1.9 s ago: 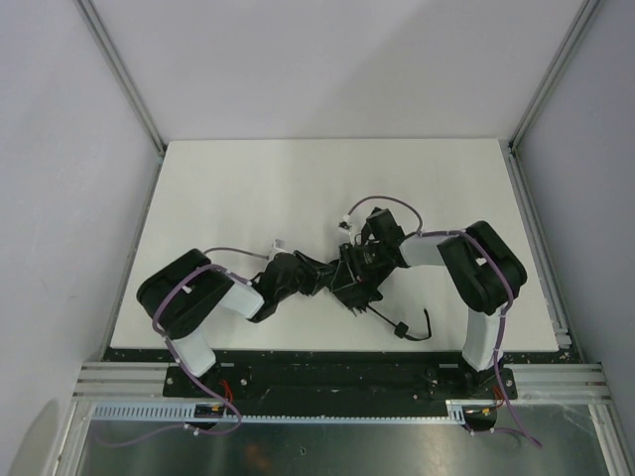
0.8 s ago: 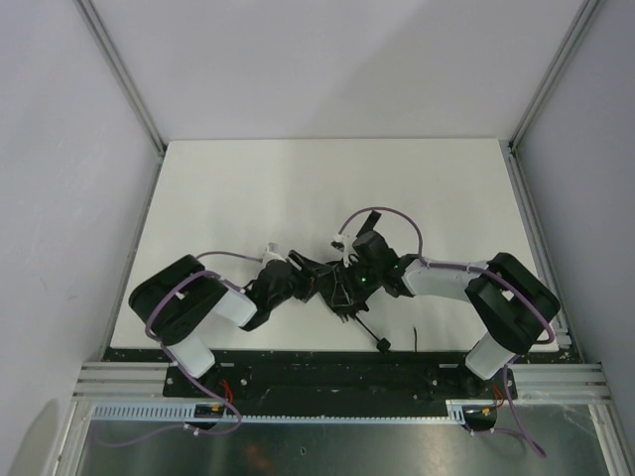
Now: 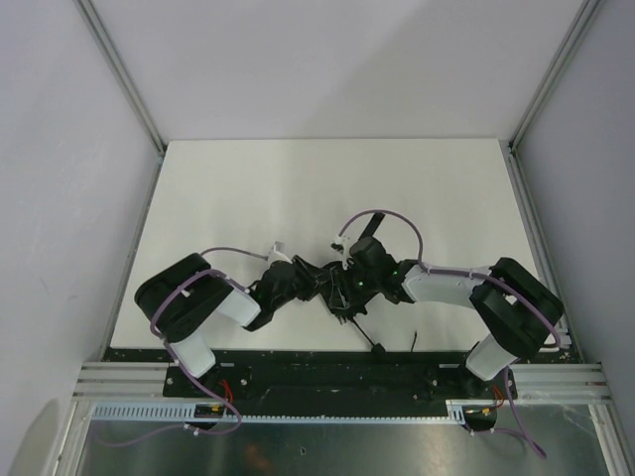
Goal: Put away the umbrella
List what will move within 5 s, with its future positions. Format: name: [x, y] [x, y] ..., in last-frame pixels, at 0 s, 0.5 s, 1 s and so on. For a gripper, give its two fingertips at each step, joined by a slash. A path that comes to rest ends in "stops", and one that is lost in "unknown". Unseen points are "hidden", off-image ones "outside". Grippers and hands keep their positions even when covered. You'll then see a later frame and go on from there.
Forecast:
robot's left gripper: [330, 280]/[334, 274] [328, 279]/[334, 275] [330, 282]/[335, 277] [329, 284]/[334, 280] [318, 289]/[322, 284] [319, 290]/[323, 285] [321, 288]/[325, 283] stops
robot's right gripper: [330, 304]/[339, 300] [345, 245]/[362, 247] [353, 241]/[378, 250] [364, 240]/[373, 242] [384, 254]/[384, 254] [392, 227]/[392, 227] [403, 234]/[403, 234] [410, 247]/[410, 247] [404, 251]/[419, 259] [352, 269]/[378, 263] [317, 311]/[333, 296]

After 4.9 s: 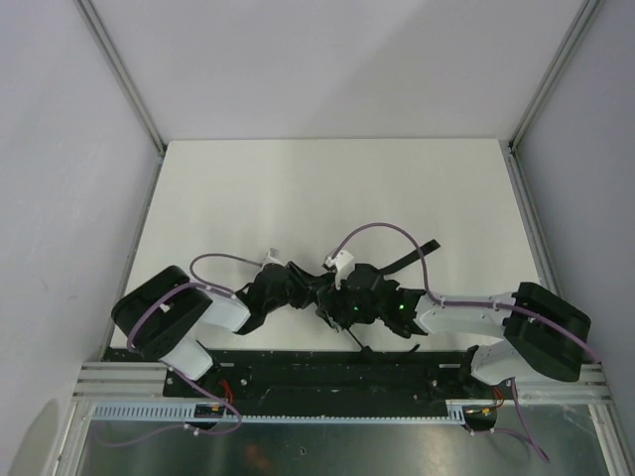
black folding umbrella: [345, 296] [340, 292] [337, 286] [337, 275] [338, 271] [342, 268] stops
robot's left gripper: [324, 289]/[329, 282] [316, 284]/[321, 277] [315, 279]/[320, 272] [307, 272]/[325, 250] [311, 274]/[326, 250] [320, 272]/[330, 247] [316, 267]/[327, 248] [315, 267]/[326, 248] [319, 260]/[324, 253] [322, 264]/[328, 256] [322, 265]/[328, 257]
robot's right gripper: [317, 311]/[334, 296] [317, 296]/[325, 291] [318, 291]/[324, 287] [321, 280]/[325, 279] [324, 275]/[327, 276] [326, 270]/[328, 272] [327, 268]/[329, 270] [323, 268]/[325, 270] [323, 268]/[325, 270] [331, 257]/[347, 257] [323, 293]/[343, 271]

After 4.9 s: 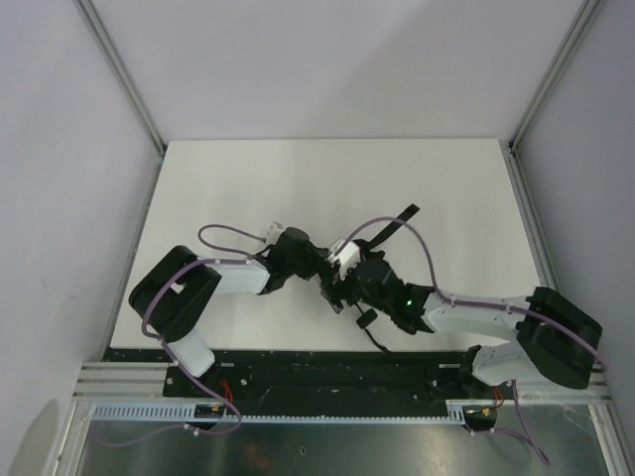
black folding umbrella: [343, 267] [343, 265] [337, 259] [328, 250] [322, 250] stops
robot's left gripper: [322, 265]/[328, 257] [322, 266]/[328, 257] [314, 258]/[320, 250] [298, 256]/[318, 234] [281, 261]/[298, 236] [296, 261]/[311, 235] [308, 249]/[311, 244] [311, 247]/[313, 245] [310, 249]/[312, 246] [309, 250]/[312, 247] [303, 258]/[319, 239]
robot's right gripper: [322, 290]/[343, 269] [324, 284]/[339, 267] [325, 269]/[332, 263] [311, 259]/[317, 256] [311, 258]/[315, 259] [311, 259]/[314, 262] [313, 257]/[317, 261] [312, 251]/[332, 251] [308, 268]/[333, 249] [319, 263]/[324, 260] [317, 264]/[323, 262]

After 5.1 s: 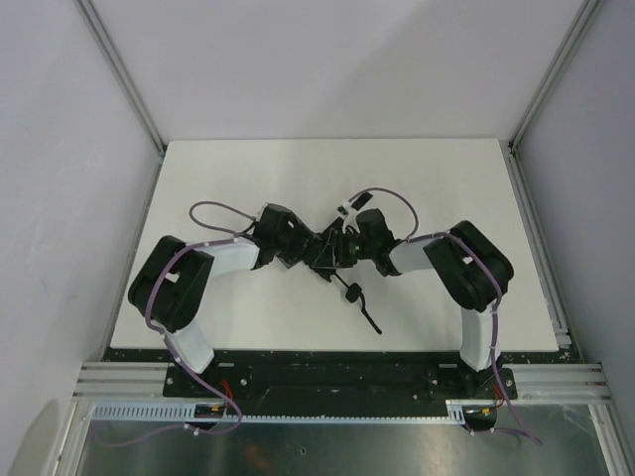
robot's left gripper: [304, 257]/[319, 240] [306, 256]/[320, 241] [316, 254]/[323, 246] stops
robot's right gripper: [314, 265]/[320, 265] [313, 258]/[315, 263] [315, 256]/[321, 266] [317, 260]/[340, 253] [310, 267]/[332, 254] [316, 261]/[328, 253] [319, 258]/[330, 254] [325, 254]/[332, 255] [314, 264]/[335, 257] [328, 262]/[335, 258] [327, 260]/[334, 258]

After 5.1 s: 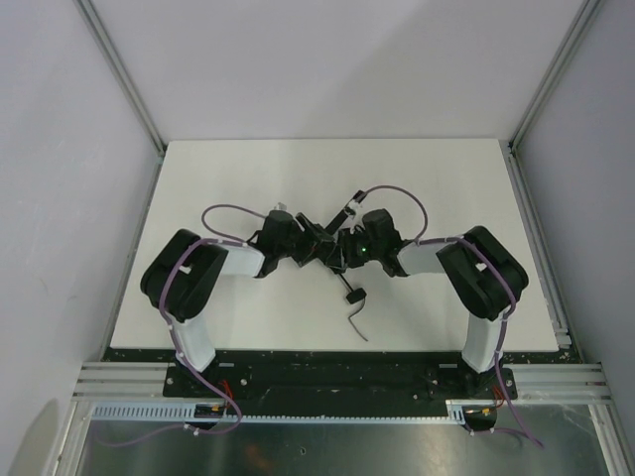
robot's right gripper: [327, 263]/[334, 261] [325, 264]/[330, 265] [326, 261]/[347, 259] [317, 267]/[342, 255] [327, 261]/[332, 258] [325, 261]/[333, 258] [329, 264]/[334, 265] [328, 262]/[332, 265] [333, 259]/[355, 258] [319, 271]/[344, 257] [326, 261]/[334, 256]

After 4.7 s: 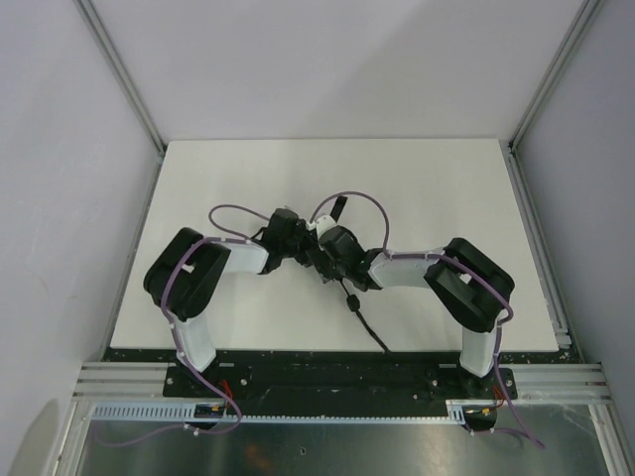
black folding umbrella: [331, 254] [332, 253] [338, 259] [337, 262] [337, 262] [336, 263] [336, 262] [339, 261] [344, 264] stops
robot's left gripper: [327, 257]/[334, 249] [328, 258]/[335, 250] [329, 265]/[344, 251] [336, 262]/[344, 255] [334, 265]/[342, 256] [333, 267]/[341, 258] [329, 265]/[337, 256] [328, 267]/[341, 253] [334, 266]/[344, 256] [335, 269]/[345, 259] [331, 271]/[340, 261]
robot's right gripper: [322, 268]/[338, 257] [329, 264]/[337, 260] [335, 268]/[343, 266] [332, 269]/[338, 268] [330, 265]/[351, 260] [319, 271]/[344, 254] [330, 269]/[338, 262] [330, 269]/[339, 264] [330, 273]/[337, 270] [331, 277]/[344, 272] [327, 276]/[344, 262]

